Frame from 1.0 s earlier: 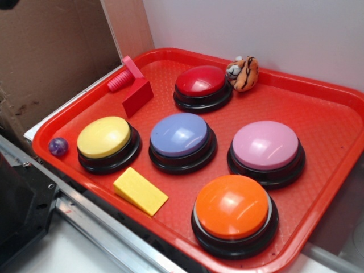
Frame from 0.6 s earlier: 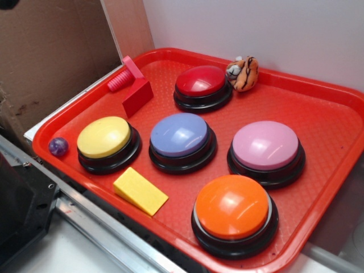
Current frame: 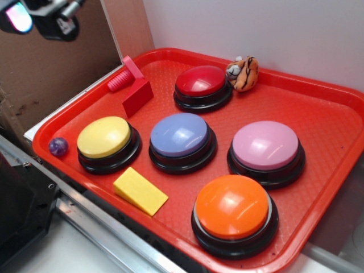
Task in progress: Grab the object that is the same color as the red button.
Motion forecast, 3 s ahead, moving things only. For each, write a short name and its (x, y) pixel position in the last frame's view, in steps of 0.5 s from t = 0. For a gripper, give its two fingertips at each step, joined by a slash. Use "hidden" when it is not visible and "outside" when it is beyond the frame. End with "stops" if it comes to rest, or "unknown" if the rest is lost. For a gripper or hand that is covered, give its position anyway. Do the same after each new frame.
red wedge block: (138, 97) (138, 97) (138, 97) (137, 98) (137, 98) (125, 82) (105, 48)
robot's right gripper: (28, 31)/(65, 35) (65, 59)/(103, 59) (91, 81)/(129, 82) (113, 98)/(148, 99) (126, 108)/(148, 108) (121, 100)/(136, 100) (106, 61)/(123, 62)

